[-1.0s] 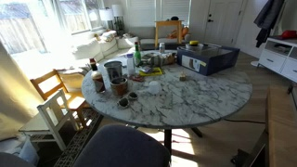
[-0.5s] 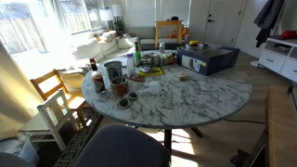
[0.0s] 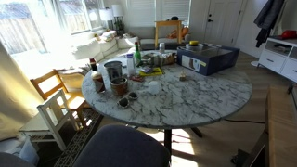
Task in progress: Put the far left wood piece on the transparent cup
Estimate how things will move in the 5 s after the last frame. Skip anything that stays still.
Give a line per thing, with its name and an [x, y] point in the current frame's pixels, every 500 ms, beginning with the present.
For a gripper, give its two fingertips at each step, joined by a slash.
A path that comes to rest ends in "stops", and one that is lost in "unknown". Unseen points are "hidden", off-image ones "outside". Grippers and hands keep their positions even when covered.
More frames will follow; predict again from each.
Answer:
gripper: outside [235, 3]/[224, 2] [220, 28]/[217, 33] [209, 36]/[207, 43] [207, 36]/[205, 42] [197, 49]/[198, 54] [190, 60]/[191, 65] [184, 67]/[184, 73] [181, 72]/[180, 77] stops

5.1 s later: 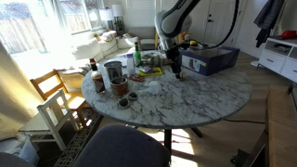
small wooden block: [180, 77] [171, 69] [158, 65] [158, 69] [156, 74] [155, 81] [155, 82] stops
gripper: [180, 74]/[179, 78] [174, 64]/[172, 70] [158, 60]/[158, 67] [157, 62]/[158, 69] [154, 67]/[156, 74] [152, 76]/[154, 82] [153, 77]/[155, 83] [152, 77]/[154, 83] [152, 78]/[155, 83] [152, 75]/[155, 82] [149, 69]/[151, 77]

